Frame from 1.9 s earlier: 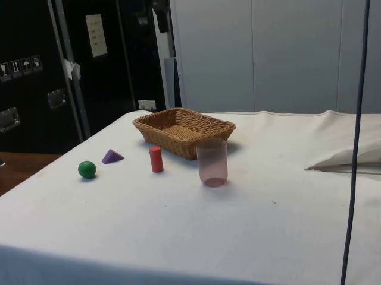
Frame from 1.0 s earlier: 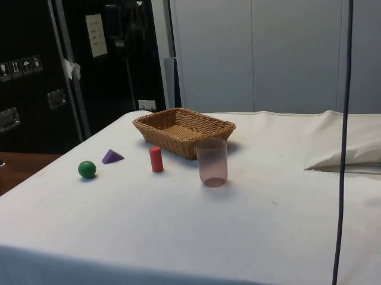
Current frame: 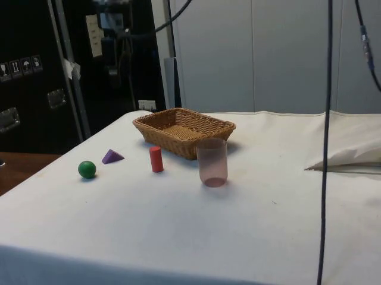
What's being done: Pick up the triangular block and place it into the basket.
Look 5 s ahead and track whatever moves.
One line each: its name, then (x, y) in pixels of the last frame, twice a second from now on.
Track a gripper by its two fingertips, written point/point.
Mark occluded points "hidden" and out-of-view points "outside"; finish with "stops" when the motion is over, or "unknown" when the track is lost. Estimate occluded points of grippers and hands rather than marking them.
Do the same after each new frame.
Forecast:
purple triangular block: (112, 157) (112, 157) (112, 157) (112, 157) (112, 157) (112, 157) (112, 157) (112, 157) (112, 155) (111, 145) (111, 129)
robot gripper: (114, 82)/(116, 85) (113, 100)/(115, 102) (111, 117)/(113, 116) (107, 129)/(110, 125) (104, 142)/(106, 135) (105, 151)/(107, 144) (109, 154)/(110, 147) (112, 156)/(112, 149) (112, 156)/(112, 150) (111, 145)/(112, 142) (111, 128)/(111, 126)

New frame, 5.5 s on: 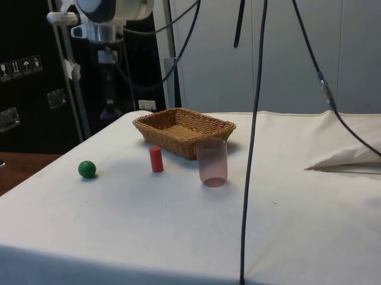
purple triangular block: (110, 113) (122, 108) (135, 104) (151, 106) (168, 114) (180, 122) (185, 129) (186, 132) stops
robot gripper: (110, 112)/(111, 110) (122, 107)/(122, 105) (136, 102)/(135, 101) (153, 105)/(151, 104) (170, 113)/(168, 111) (183, 122)/(180, 120) (187, 129)/(185, 126) (189, 131)/(183, 125) (184, 117)/(178, 113) (176, 100)/(171, 99) (163, 93)/(160, 91)

